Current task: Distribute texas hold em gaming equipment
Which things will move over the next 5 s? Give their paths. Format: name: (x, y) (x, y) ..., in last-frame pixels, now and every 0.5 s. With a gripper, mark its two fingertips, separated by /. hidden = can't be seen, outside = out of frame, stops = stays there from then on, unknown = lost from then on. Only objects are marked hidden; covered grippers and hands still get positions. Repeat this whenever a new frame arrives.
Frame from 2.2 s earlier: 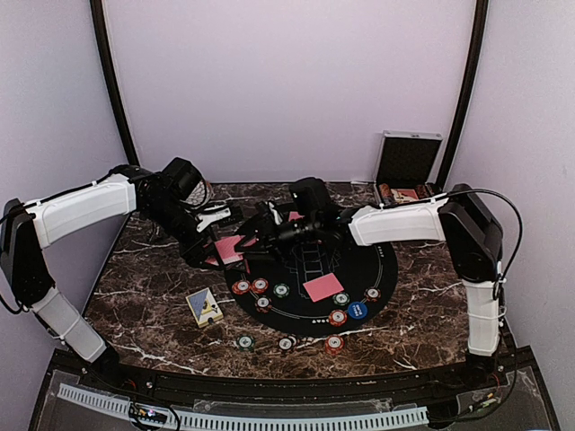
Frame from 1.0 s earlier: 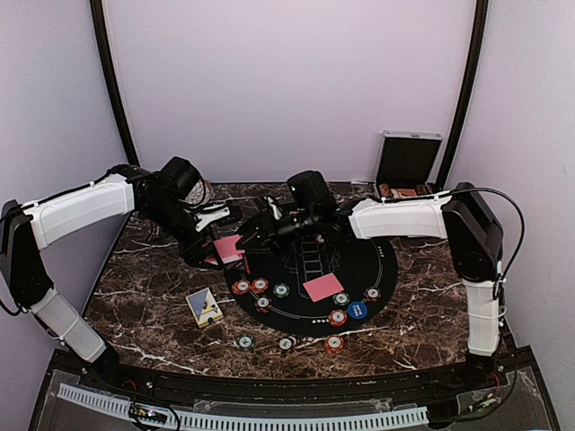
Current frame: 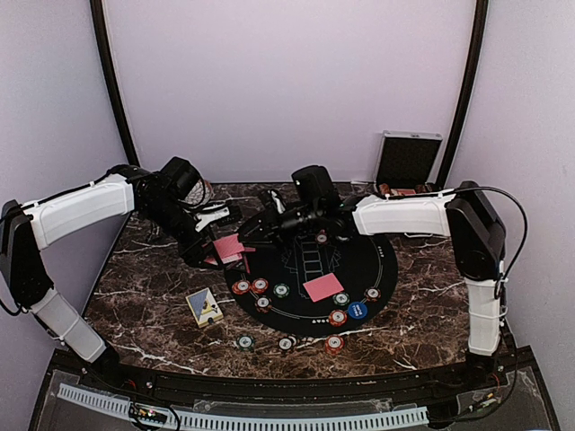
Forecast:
red-backed playing card: (228, 246) (228, 246) (228, 246) (228, 246) (228, 246) (228, 246) (228, 246) (232, 245) (269, 251) (323, 268) (330, 284)
robot's right gripper: (240, 239)/(244, 243) (239, 240)/(243, 244) (240, 241)/(244, 245) (243, 241)/(248, 247) (240, 238)/(244, 243) (241, 242)/(245, 248) (237, 245)/(240, 248) (243, 245)/(243, 245) (278, 244)/(278, 244) (343, 268)/(343, 268) (344, 282)/(344, 283)

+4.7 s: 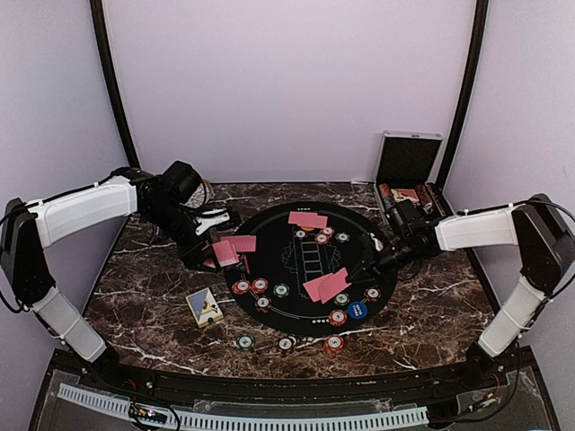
red-backed playing card: (323, 287) (323, 287) (323, 287) (323, 287) (325, 290) (330, 293) stops
robot's right gripper: (348, 279)/(348, 279) (343, 281)/(345, 282) (342, 261)/(354, 265) (306, 265)/(316, 267) (315, 277)/(324, 278) (309, 268)/(325, 271) (248, 242)/(266, 254) (228, 242)/(243, 257) (214, 249)/(230, 263) (215, 255)/(229, 268) (224, 253)/(237, 265)

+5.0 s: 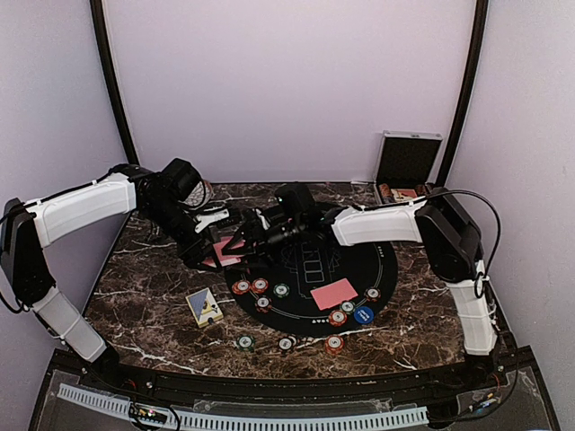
six of spades playing card: (224, 251) (226, 250) (228, 249) (232, 244) (281, 238) (332, 231) (335, 245) (326, 253) (321, 256) stops
robot's right gripper: (225, 253)/(238, 265) (231, 251)/(242, 262) (237, 249)/(241, 253) (244, 243)/(244, 243) (276, 232)/(276, 232) (339, 219)/(339, 219) (333, 242)/(333, 241) (305, 256)/(315, 251) (297, 251)/(315, 250) (330, 240)/(347, 247) (325, 244)/(339, 251)

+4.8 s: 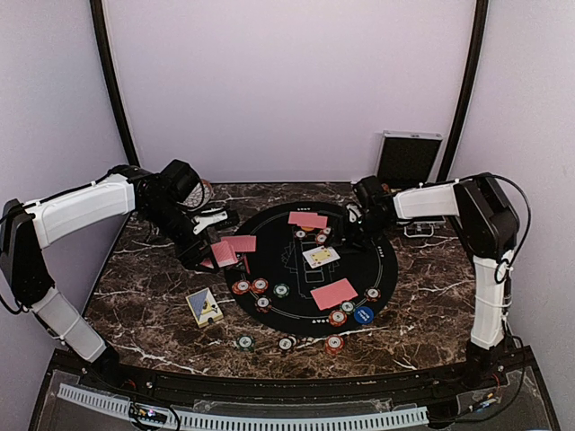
six of spades playing card: (321, 256) (309, 258) (303, 258) (297, 258) stops
robot's right gripper: (326, 244)/(341, 250) (313, 250)/(326, 256) (301, 254)/(314, 259) (307, 268)/(314, 270) (304, 265)/(309, 267) (304, 257)/(311, 260) (285, 250)/(301, 255) (237, 242)/(252, 254) (220, 247)/(235, 260) (211, 252)/(225, 265) (219, 253)/(233, 263)

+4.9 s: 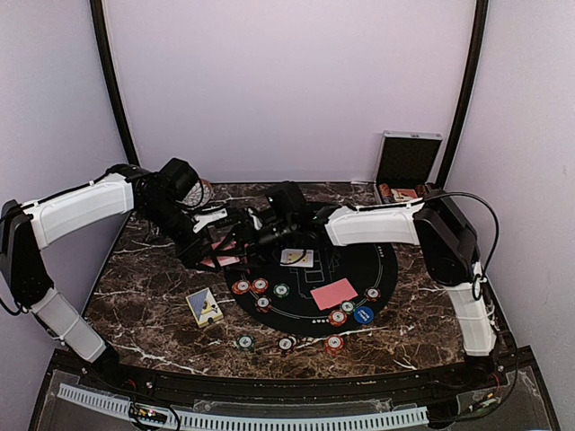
ten of hearts playing card: (221, 251) (225, 251) (226, 249) (226, 249) (226, 249) (229, 247) (233, 246) (288, 239) (336, 235) (324, 255) (312, 261)
robot's right gripper: (218, 253)/(231, 264) (231, 249)/(242, 257) (239, 243)/(245, 249) (239, 244)/(243, 249) (236, 242)/(239, 246) (233, 246)/(235, 250) (246, 247)/(246, 247) (309, 228)/(309, 228) (340, 222)/(340, 222) (318, 248)/(318, 248) (296, 266)/(305, 261)

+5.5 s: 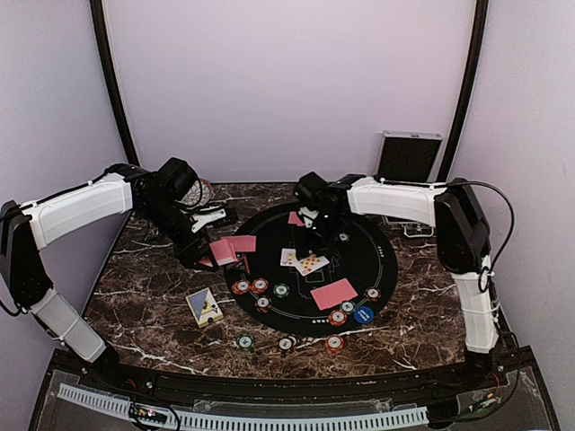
ten of hearts playing card: (311, 263) (311, 263) (309, 263) (302, 265) (296, 266) stops
robot's right gripper: (299, 257)/(317, 254) (322, 249)/(340, 252) (318, 251)/(332, 254) (308, 258)/(321, 260) (300, 265)/(313, 267) (302, 268)/(316, 270) (310, 258)/(323, 263) (300, 249)/(311, 255) (296, 242)/(310, 250) (235, 237)/(251, 250) (219, 247)/(233, 261)

